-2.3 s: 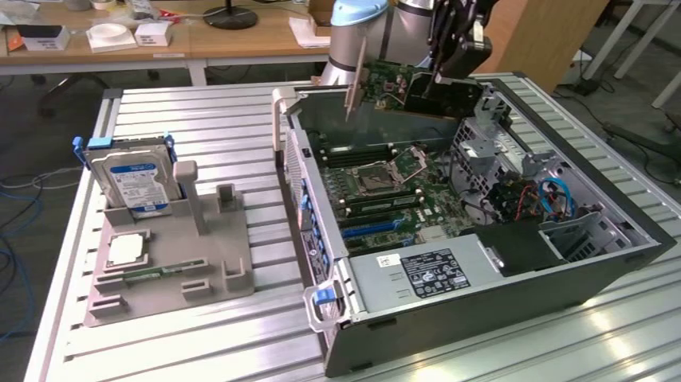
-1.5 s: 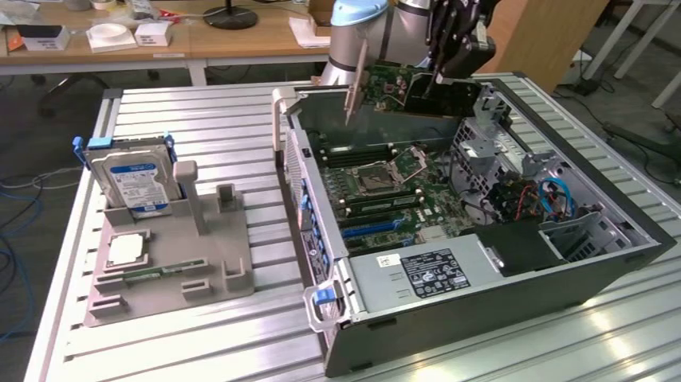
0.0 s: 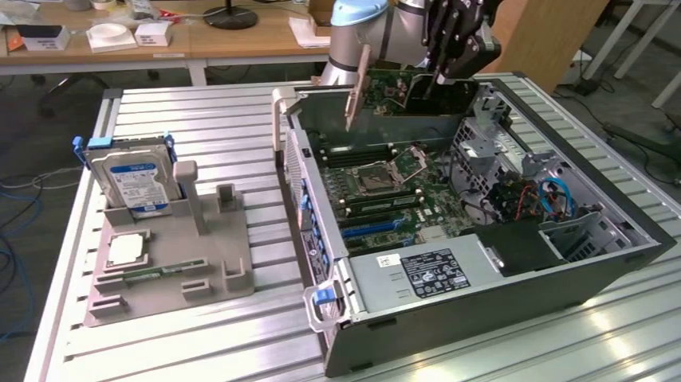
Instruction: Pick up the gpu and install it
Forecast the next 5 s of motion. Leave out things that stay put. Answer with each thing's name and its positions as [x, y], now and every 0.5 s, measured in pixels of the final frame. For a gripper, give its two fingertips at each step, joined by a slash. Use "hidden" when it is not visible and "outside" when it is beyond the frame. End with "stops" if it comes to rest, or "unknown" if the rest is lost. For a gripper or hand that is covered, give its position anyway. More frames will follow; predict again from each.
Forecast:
green and black graphics card: [411, 92] [411, 93] [411, 93] [411, 94] [411, 98] [412, 102] [410, 107] [409, 112] [409, 115] stops
gripper: [426, 92]/[431, 100] [426, 92]/[431, 100] [426, 92]/[431, 100] [426, 92]/[431, 100] [430, 93]/[435, 101] [428, 98]/[434, 106] [427, 104]/[433, 111] [425, 110]/[431, 118] [424, 113]/[430, 121] stops

